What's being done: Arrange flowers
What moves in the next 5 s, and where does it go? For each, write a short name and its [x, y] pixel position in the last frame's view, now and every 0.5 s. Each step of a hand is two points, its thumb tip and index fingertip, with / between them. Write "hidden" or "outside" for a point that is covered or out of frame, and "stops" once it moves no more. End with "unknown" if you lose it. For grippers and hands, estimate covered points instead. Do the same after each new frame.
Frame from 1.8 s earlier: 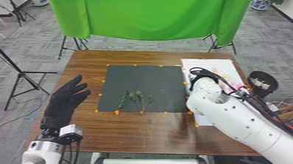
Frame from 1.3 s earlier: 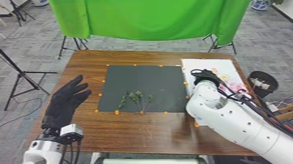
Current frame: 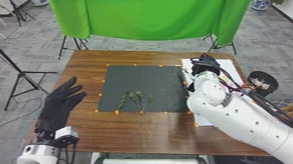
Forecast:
forked green sprig: [189, 78] [181, 85] [174, 92] [168, 98] stops
right hand: [195, 82]/[193, 77] [187, 89]/[185, 85] [179, 97]/[177, 92] [172, 103]/[171, 99] [171, 104]/[170, 99] [171, 104]/[168, 99] [173, 104]/[168, 97] [180, 96]/[173, 90] [192, 92]/[185, 86] [205, 92]/[199, 87] [207, 93]/[201, 89]

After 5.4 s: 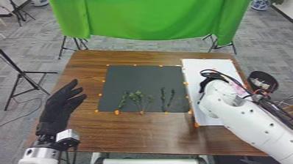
left hand: [86, 96]/[82, 89] [86, 97]/[82, 90] [86, 99]/[83, 92] [85, 99]/[82, 92] [85, 99]/[81, 92] [84, 99]/[81, 92] [82, 98]/[78, 91] [72, 98]/[67, 92] [57, 101]/[52, 94] [64, 94]/[60, 88] [72, 86]/[68, 80]
right hand: [206, 94]/[200, 92] [205, 95]/[200, 93] [204, 90]/[197, 87] [204, 92]/[199, 89] [205, 93]/[200, 91] [205, 94]/[201, 92] [204, 93]/[201, 91] [190, 90]/[186, 88] [151, 87]/[147, 85] [127, 96]/[124, 94] [123, 99]/[119, 96]

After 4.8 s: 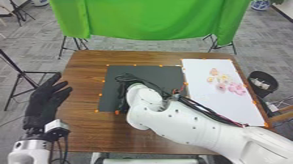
blue flower: hidden hidden [120, 97] [119, 98] [117, 100] [117, 102] stops
left hand: [71, 89]/[67, 82] [74, 83]/[70, 76] [74, 82]/[70, 75] [74, 82]/[70, 75] [73, 82]/[68, 76] [68, 85]/[63, 78] [70, 90]/[65, 83] [66, 97]/[61, 91] [68, 97]/[63, 91] stops
right hand: [123, 98]/[120, 96] [122, 99]/[119, 97] [121, 99]/[118, 96] [121, 99]/[116, 96] [119, 101]/[113, 97] [119, 102]/[108, 97] [120, 101]/[103, 93] [124, 100]/[104, 94] [124, 104]/[107, 98] [125, 108]/[109, 102] [121, 109]/[105, 105]

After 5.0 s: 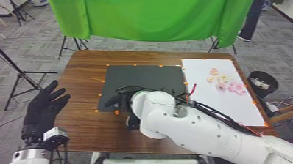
left hand: [70, 96]/[65, 90] [70, 94]/[65, 88] [71, 93]/[65, 87] [71, 94]/[66, 88] [69, 98]/[64, 92] [70, 101]/[65, 94] [72, 101]/[69, 94] [72, 98]/[68, 92] stops
right hand: [121, 109]/[105, 105] [120, 109]/[104, 107] [116, 110]/[100, 107] [114, 109]/[96, 105] [140, 88]/[120, 81] [174, 77]/[156, 71] [213, 82]/[203, 80] [223, 86]/[214, 83] [222, 88]/[214, 86] [217, 90]/[212, 89] [212, 87]/[207, 85]

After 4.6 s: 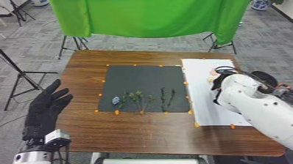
left hand: [72, 96]/[68, 90] [71, 97]/[67, 91] [71, 97]/[66, 91] [71, 96]/[67, 90] [73, 95]/[69, 88] [75, 92]/[71, 86] [76, 89]/[73, 83] [77, 88]/[74, 82] [78, 89]/[74, 82] [75, 95]/[70, 89] [74, 101]/[70, 95]
right hand: [217, 91]/[212, 89] [210, 86]/[206, 84] [204, 81]/[200, 79] [181, 81]/[178, 79] [148, 85]/[145, 83] [128, 87]/[124, 85] [128, 87]/[124, 85] [129, 88]/[125, 85] [129, 88]/[124, 85] [126, 89]/[115, 87] [125, 81]/[107, 78]

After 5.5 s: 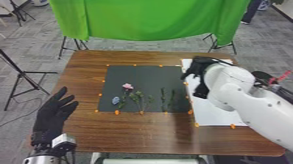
pink blossom cluster: hidden hidden [237, 88] [237, 89] [238, 90] [239, 90] [240, 90] hidden hidden hidden [166, 77]
left hand: [77, 103]/[73, 97] [79, 102]/[75, 96] [80, 101]/[77, 95] [82, 100]/[78, 94] [83, 101]/[79, 95] [86, 101]/[82, 95] [85, 101]/[81, 94] [86, 100]/[82, 94] [87, 100]/[83, 94] [82, 101]/[78, 95] [77, 102]/[73, 96]
right hand: [194, 79]/[182, 78] [214, 84]/[204, 82] [234, 89]/[225, 85] [235, 92]/[226, 90] [236, 94]/[228, 92] [238, 91]/[229, 87] [240, 94]/[233, 93] [237, 94]/[231, 93] [233, 94]/[229, 93] [203, 87]/[199, 85] [172, 80]/[169, 78]

